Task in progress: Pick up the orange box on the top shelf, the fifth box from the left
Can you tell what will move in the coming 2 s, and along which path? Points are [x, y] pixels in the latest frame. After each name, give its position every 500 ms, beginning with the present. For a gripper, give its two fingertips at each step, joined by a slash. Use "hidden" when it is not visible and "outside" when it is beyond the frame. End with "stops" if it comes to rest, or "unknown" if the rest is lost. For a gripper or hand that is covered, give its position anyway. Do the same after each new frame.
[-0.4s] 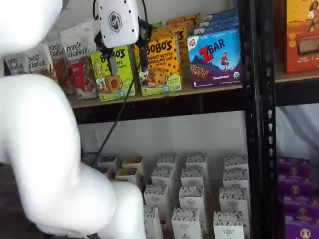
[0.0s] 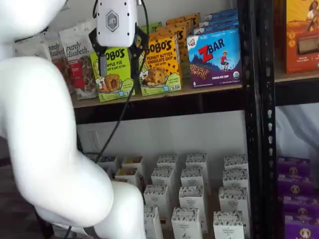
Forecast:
gripper: [106, 73]/[135, 76] [107, 74]/[135, 77] [115, 68]/[142, 68] [131, 60]/[157, 57] [143, 47]/[169, 45]

